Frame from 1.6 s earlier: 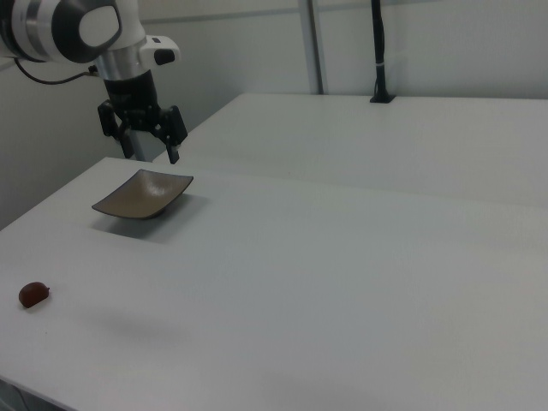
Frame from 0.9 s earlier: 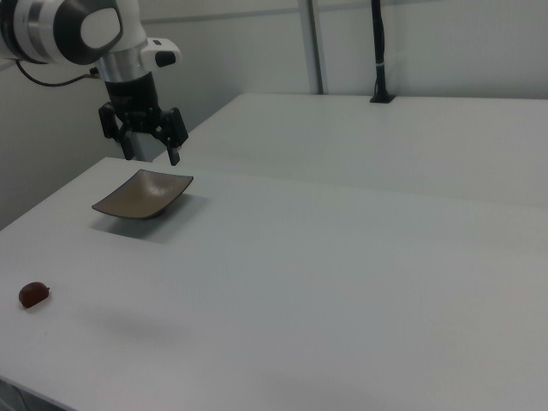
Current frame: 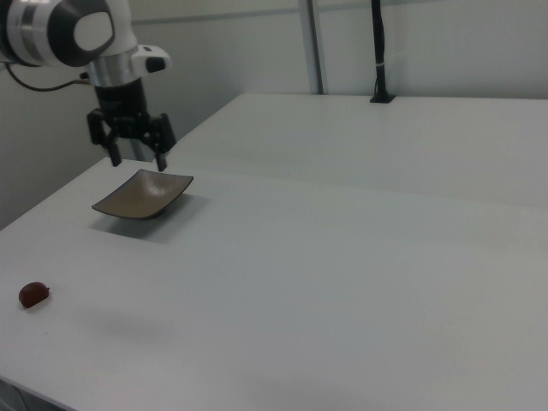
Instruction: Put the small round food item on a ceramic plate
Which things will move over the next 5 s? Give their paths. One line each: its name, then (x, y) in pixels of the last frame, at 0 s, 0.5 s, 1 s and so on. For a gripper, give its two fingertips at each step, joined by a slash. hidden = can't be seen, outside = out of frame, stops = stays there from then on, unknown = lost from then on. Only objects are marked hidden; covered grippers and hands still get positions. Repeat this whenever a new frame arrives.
small brown chestnut: (33, 295) (33, 295) (33, 295) (33, 295) (33, 295) (33, 295) (33, 295) (33, 295) (33, 295) (36, 289) (40, 280)
gripper: (160, 169)/(119, 165) (97, 173)/(60, 168) (20, 188)/outside outside (7, 242)/outside (16, 265)/outside (26, 282)/(9, 268) (32, 290)/(14, 274) (37, 294)/(19, 280) (38, 298)/(29, 291) (36, 295)/(33, 293)

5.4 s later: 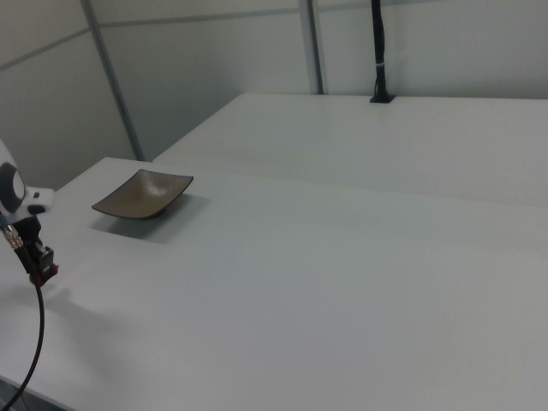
small brown chestnut: (44, 273) (62, 237) (80, 201) (93, 194) (123, 182) (133, 189) (139, 194) (143, 198) stops
gripper: (46, 277)/(43, 276) (69, 231)/(66, 230) (85, 204)/(81, 203) (98, 197)/(95, 196) (129, 182)/(126, 181) (138, 192)/(135, 191) (145, 192)/(142, 191) (149, 199)/(143, 197) (155, 199)/(134, 194) (157, 196)/(130, 189) (149, 175)/(121, 168)

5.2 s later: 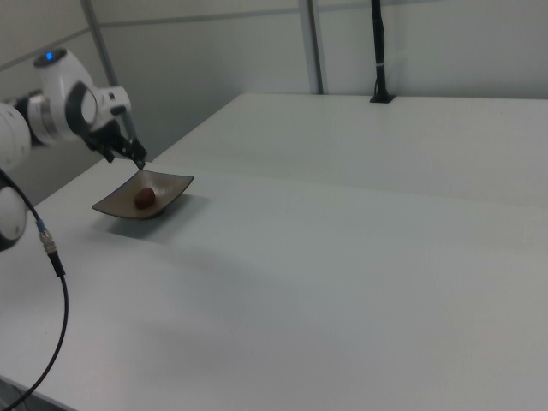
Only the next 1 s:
gripper: (142, 168)/(114, 161) (120, 143)/(92, 136) (138, 151)/(106, 144)

